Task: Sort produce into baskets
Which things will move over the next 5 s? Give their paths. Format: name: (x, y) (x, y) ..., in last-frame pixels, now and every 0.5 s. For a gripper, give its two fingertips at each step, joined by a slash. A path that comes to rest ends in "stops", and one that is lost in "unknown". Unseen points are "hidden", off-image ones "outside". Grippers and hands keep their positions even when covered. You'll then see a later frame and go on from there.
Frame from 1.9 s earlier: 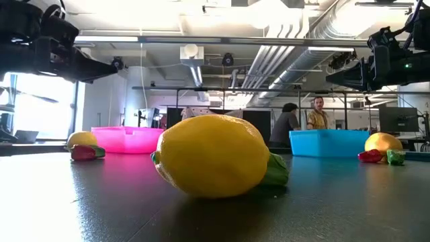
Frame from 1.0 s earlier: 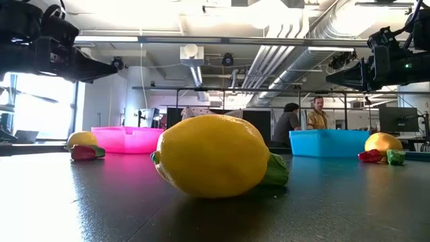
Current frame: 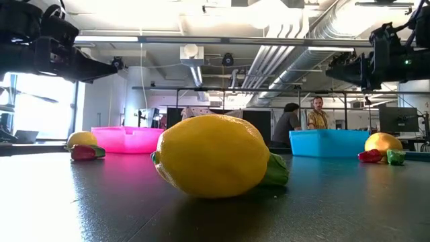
right gripper: (326, 73)/(327, 73) (328, 55)/(329, 56) (322, 64)/(324, 64) (312, 56)/(314, 57) (294, 48)/(296, 54) (273, 41)/(276, 53) (263, 47)/(267, 70) (280, 131)/(275, 137) (276, 139)/(274, 143) (283, 173)/(276, 167) (286, 178)/(278, 170)

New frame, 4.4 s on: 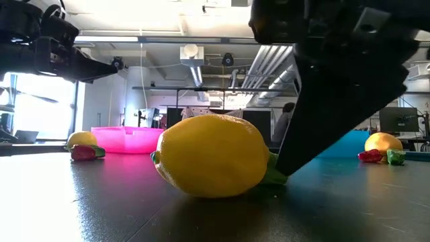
light green pepper: (270, 170) (270, 170) (268, 170) (300, 156) (247, 106) (134, 54) (45, 22) hidden hidden hidden hidden
right gripper: (282, 172)/(275, 166) (288, 178)/(280, 169) (277, 179)/(270, 171) (317, 162)/(309, 156) (264, 112)/(260, 106) (149, 64)/(151, 64) (52, 36)/(60, 42) (1, 24)/(7, 34) (0, 52)/(0, 57) (0, 76)/(0, 79) (0, 86)/(0, 87)

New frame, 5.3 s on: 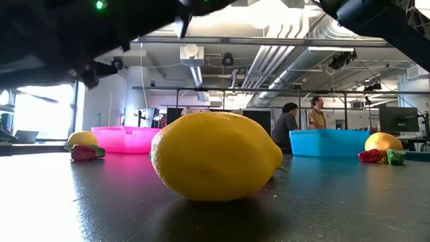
right gripper: (0, 91)/(0, 91) (39, 90)/(67, 81) (88, 92)/(109, 89) (150, 104)/(161, 102) (215, 118)/(215, 117) (236, 126)/(230, 124) (243, 133)/(226, 126) (255, 146)/(231, 139) (250, 151)/(229, 146) (249, 147)/(237, 142) (258, 120)/(254, 114)

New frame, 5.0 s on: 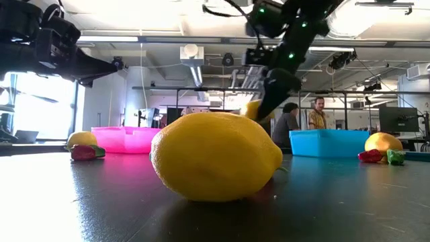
yellow lemon: (257, 112) (304, 109) (307, 118) (309, 127) hidden hidden hidden hidden hidden hidden hidden
left gripper: (118, 69)/(117, 67) (122, 65)/(121, 64) (122, 65)/(121, 64) (122, 65)/(121, 64) (122, 65)/(121, 64) (122, 66)/(121, 64) (123, 73)/(122, 72) (125, 85)/(123, 84) (127, 97)/(125, 97) (127, 91)/(126, 90) (97, 102)/(101, 100)
right gripper: (258, 120)/(254, 114) (302, 116)/(306, 113) (303, 124)/(309, 122) (304, 133)/(311, 131) (305, 133)/(314, 132) (307, 132)/(318, 131) (294, 123)/(304, 122) (271, 108)/(278, 107) (248, 93)/(252, 93) (227, 91)/(229, 90) (219, 91)/(222, 90)

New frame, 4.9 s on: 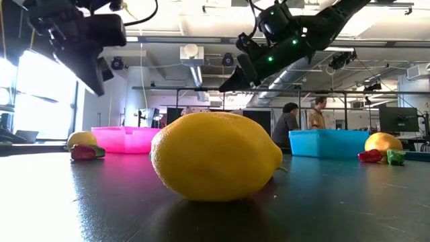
red pepper: (83, 153) (83, 153) (86, 148) (88, 144) (111, 122) (137, 108) (138, 128) hidden hidden hidden hidden
left gripper: (101, 94)/(104, 91) (81, 136)/(87, 134) (82, 139)/(88, 138) (84, 143)/(90, 141) (108, 121)/(112, 119) (134, 108)/(138, 106) (137, 125)/(140, 124) (147, 121)/(146, 119) (158, 116)/(153, 115) (165, 106)/(159, 105) (168, 92)/(164, 91)
right gripper: (219, 90)/(222, 89) (221, 95)/(223, 94) (221, 95)/(223, 94) (221, 95)/(223, 94) (222, 96)/(224, 95) (224, 99)/(226, 98) (224, 99)/(226, 98) (224, 99)/(226, 98) (224, 99)/(226, 99) (226, 102)/(228, 101) (229, 107)/(231, 106)

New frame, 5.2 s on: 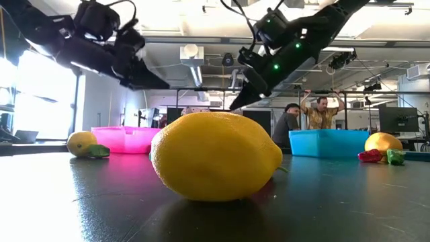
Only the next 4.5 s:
orange: (384, 147) (384, 147) (384, 147) (384, 147) (384, 147) (384, 147) (384, 147) (382, 147) (369, 147) (353, 147)
left gripper: (169, 87)/(167, 86) (166, 69)/(164, 68) (159, 72)/(157, 71) stops
right gripper: (230, 109)/(232, 108) (251, 100)/(255, 98) (303, 117)/(315, 112) (377, 135)/(398, 129) (395, 165)/(421, 157) (394, 165)/(420, 159) (393, 164)/(418, 159) (399, 163)/(419, 159) (402, 160)/(412, 158) (396, 152)/(403, 152)

